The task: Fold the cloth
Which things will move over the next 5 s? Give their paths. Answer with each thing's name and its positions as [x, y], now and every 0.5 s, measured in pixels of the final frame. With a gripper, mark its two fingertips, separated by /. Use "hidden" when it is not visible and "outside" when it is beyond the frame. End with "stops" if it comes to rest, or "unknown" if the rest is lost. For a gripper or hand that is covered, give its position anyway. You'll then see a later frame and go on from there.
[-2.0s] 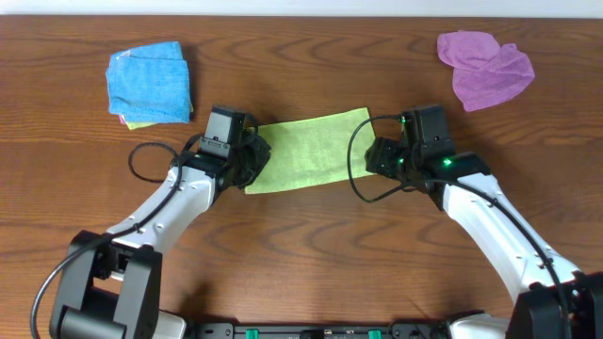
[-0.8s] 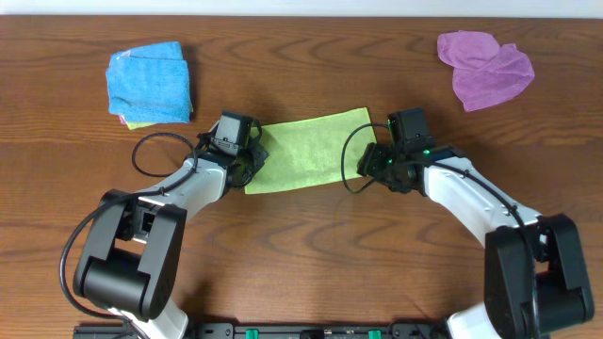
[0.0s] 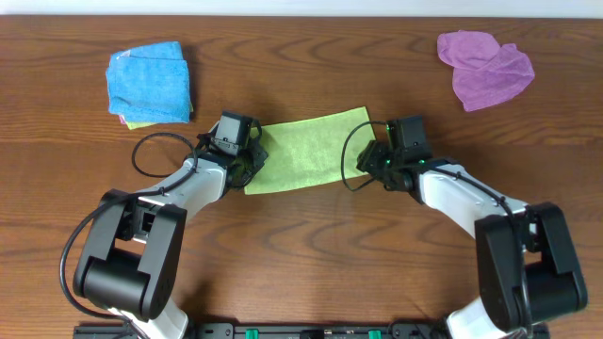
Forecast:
green cloth: [309, 152] [303, 151] [295, 151] [282, 153] [274, 155] [270, 156] stops
robot's left gripper: [256, 160]/[256, 160] [256, 161]/[256, 160] [256, 161]/[256, 160] [244, 155]/[244, 155] [202, 140]/[203, 140] [197, 137]/[198, 137] [191, 136]/[192, 135] [202, 180]/[217, 157] [248, 204]/[258, 176] [244, 207]/[256, 175] [258, 197]/[267, 171]
robot's right gripper: [360, 157]/[379, 169] [366, 156]/[366, 156] [325, 141]/[325, 141] [291, 143]/[291, 143] [261, 155]/[261, 155] [245, 167]/[255, 164] [237, 182]/[275, 167] [359, 142]/[412, 140] [450, 227]/[503, 228] [449, 239]/[502, 243] [452, 250]/[508, 249]

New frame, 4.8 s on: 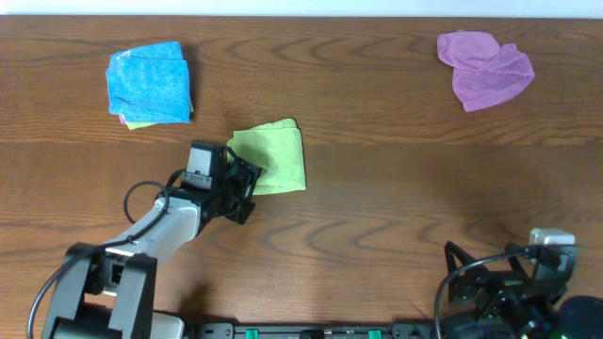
green cloth: [268, 157] [270, 153] [260, 124] [200, 53] [183, 37] [160, 33] [161, 56] [157, 80] [154, 89] [150, 88] [147, 87]
robot's left gripper: [254, 202]/[265, 171] [264, 177]/[264, 175] [250, 128]/[250, 127] [191, 40]/[192, 39] [166, 19]/[167, 19] [149, 18]/[149, 17] [146, 51]/[147, 50] [140, 93]/[141, 92] [125, 101]/[131, 95] [116, 79]/[121, 75] [98, 96]/[132, 70]
robot's right gripper: [448, 244]/[504, 244] [452, 250]/[508, 249] [454, 249]/[511, 249] [455, 248]/[511, 249] [456, 248]/[511, 250] [458, 240]/[511, 249] [459, 237]/[511, 247] stops

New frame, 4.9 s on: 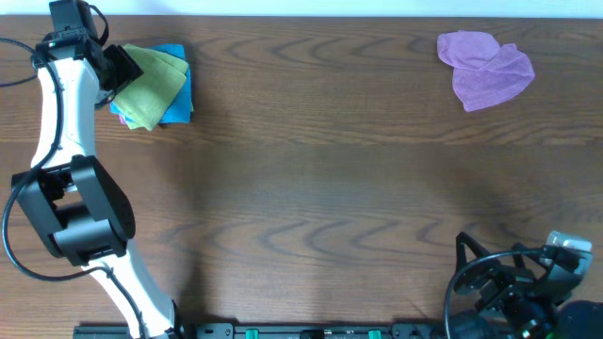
green cloth: [148, 87] [144, 88] [139, 89] stops
robot's left gripper: [104, 93]/[132, 72] [76, 99]/[111, 70] [103, 77]/[130, 42] [134, 88]/[151, 47] [72, 69]/[125, 45] [111, 200]/[162, 186] [134, 239]/[181, 228] [135, 248]/[182, 237] stops
robot's right gripper: [460, 234]/[512, 244] [471, 241]/[527, 257] [472, 241]/[527, 257] [472, 241]/[528, 258] [472, 241]/[528, 258] [473, 241]/[529, 258] [473, 241]/[529, 258] [473, 241]/[529, 258] [473, 241]/[529, 258] [459, 223]/[515, 232] [427, 222]/[479, 220]

